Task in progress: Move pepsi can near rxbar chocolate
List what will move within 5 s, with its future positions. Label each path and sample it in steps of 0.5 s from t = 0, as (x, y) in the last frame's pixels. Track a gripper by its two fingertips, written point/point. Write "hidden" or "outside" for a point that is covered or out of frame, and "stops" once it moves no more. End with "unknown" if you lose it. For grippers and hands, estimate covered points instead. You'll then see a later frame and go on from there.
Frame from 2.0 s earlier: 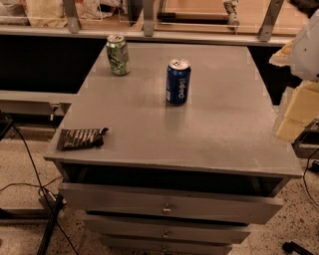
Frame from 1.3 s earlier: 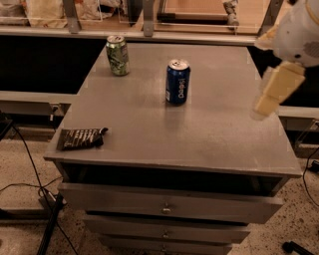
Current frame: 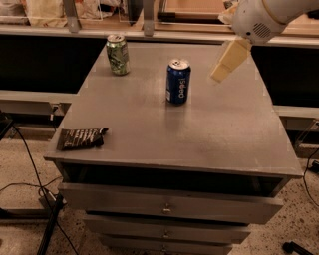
blue pepsi can: (178, 82) (178, 82) (178, 82) (178, 82) (178, 82) (178, 82) (178, 82) (178, 82) (176, 82) (174, 82) (159, 85)
white robot gripper with yellow fingers: (210, 82)/(219, 18) (205, 81)/(215, 23) (199, 80)/(211, 27) (194, 81)/(208, 33) (188, 88)/(206, 43) (181, 92)/(200, 48) (174, 95)/(193, 52) (169, 94)/(187, 56) (165, 89)/(181, 58) (163, 84)/(175, 61) (148, 87)/(159, 63)

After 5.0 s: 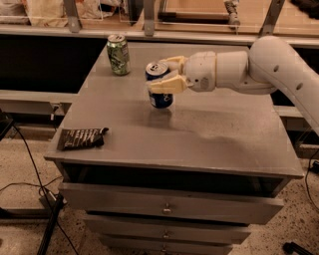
blue pepsi can: (159, 85) (134, 98) (126, 102) (124, 100) (120, 98) (117, 99) (114, 101) (113, 102) (115, 104) (117, 105) (118, 105)
white robot gripper with yellow fingers: (148, 87)/(159, 63) (120, 102)/(127, 77) (111, 107)/(117, 81) (109, 105)/(114, 78) (105, 104)/(111, 75) (102, 105)/(108, 77) (99, 106)/(105, 79) (98, 109)/(104, 79) (99, 116)/(103, 75) (100, 122)/(103, 72) (104, 128)/(107, 67)

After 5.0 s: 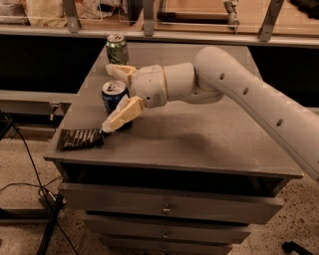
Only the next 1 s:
white robot gripper with yellow fingers: (104, 128)/(107, 67) (113, 120)/(117, 53) (130, 102)/(137, 24)

